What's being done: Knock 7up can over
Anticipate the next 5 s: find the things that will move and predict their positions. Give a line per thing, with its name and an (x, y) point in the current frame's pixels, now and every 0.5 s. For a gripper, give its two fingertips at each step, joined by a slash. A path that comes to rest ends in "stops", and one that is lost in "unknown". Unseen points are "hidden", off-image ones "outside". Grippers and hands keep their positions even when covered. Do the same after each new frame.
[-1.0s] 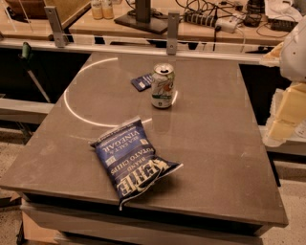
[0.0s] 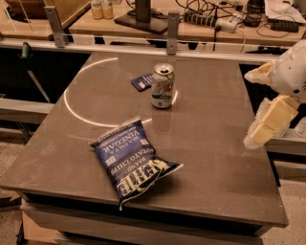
white and green 7up can: (163, 86) (163, 86) (163, 86) (163, 86) (163, 86) (163, 86) (163, 86) (159, 81) (156, 75) (163, 67) (168, 69)
robot gripper with yellow fingers: (249, 144)/(246, 77) (234, 138)/(235, 74) (220, 133)/(225, 71) (206, 126)/(213, 68) (190, 116)/(199, 67) (183, 112)/(193, 72) (166, 105)/(176, 72) (157, 93)/(165, 73) (153, 84)/(160, 68) (162, 78)/(165, 62) (169, 81)/(170, 66)

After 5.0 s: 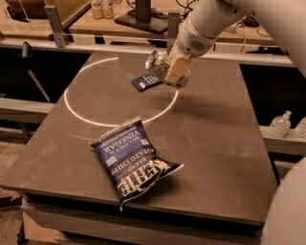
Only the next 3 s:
white and green 7up can: (168, 69) (176, 79) (185, 89) (185, 88) (188, 89) stops
robot gripper with yellow fingers: (169, 81)/(170, 66) (178, 89)/(178, 74) (187, 98)/(185, 82) (186, 99)/(186, 80) (188, 104)/(188, 75) (197, 100)/(203, 72) (220, 91)/(231, 73)

